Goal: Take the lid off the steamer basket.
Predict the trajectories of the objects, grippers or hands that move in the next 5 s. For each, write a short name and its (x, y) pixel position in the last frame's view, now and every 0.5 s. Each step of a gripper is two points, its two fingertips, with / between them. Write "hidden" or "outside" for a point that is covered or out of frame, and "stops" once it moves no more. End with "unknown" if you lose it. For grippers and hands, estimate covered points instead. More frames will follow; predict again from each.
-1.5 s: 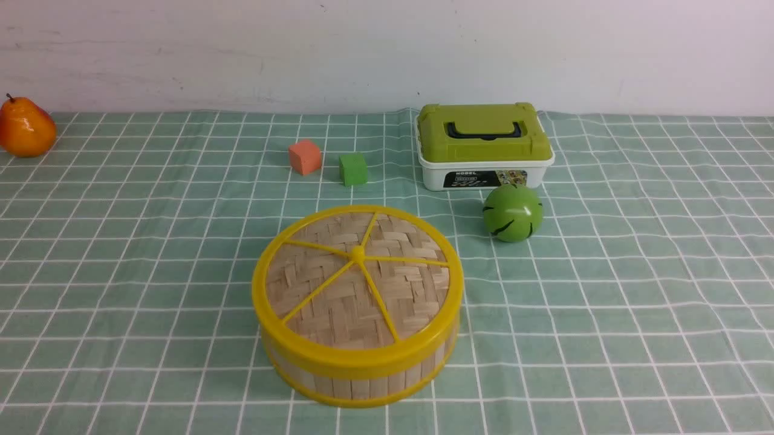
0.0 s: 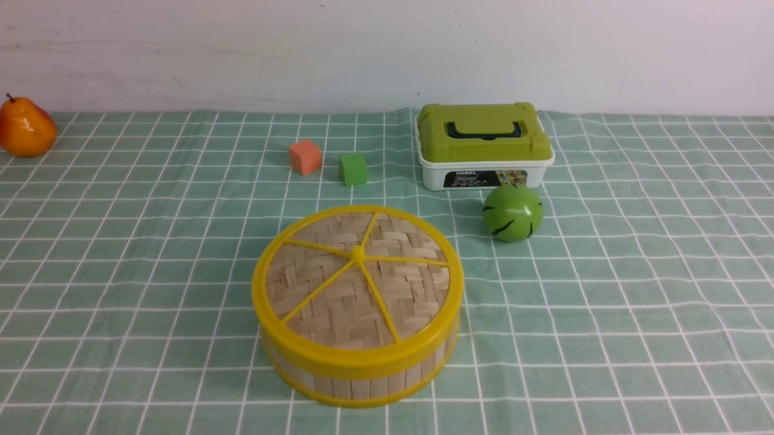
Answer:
yellow-rimmed woven bamboo lid: (358, 285) (358, 285) (358, 285) (358, 285) (358, 285) (358, 285) (358, 285) (358, 285) (366, 262) (454, 190) (659, 278)
robot's right gripper: outside outside outside outside outside (601, 216)/(602, 214) (387, 235)/(407, 217) (337, 261)/(365, 239) (347, 252)/(353, 247) (449, 89)/(458, 83) (657, 243)/(666, 241)

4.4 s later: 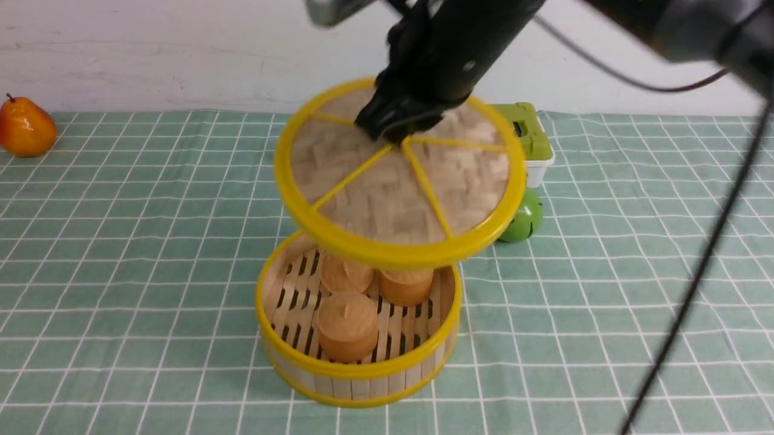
yellow-rimmed woven bamboo lid: (400, 172) (670, 263) (623, 323) (614, 331) stops
robot's right gripper: (395, 125)/(403, 119) (660, 212)/(670, 208) (613, 293)/(622, 291) (635, 241)/(674, 231) outside outside outside outside outside outside outside

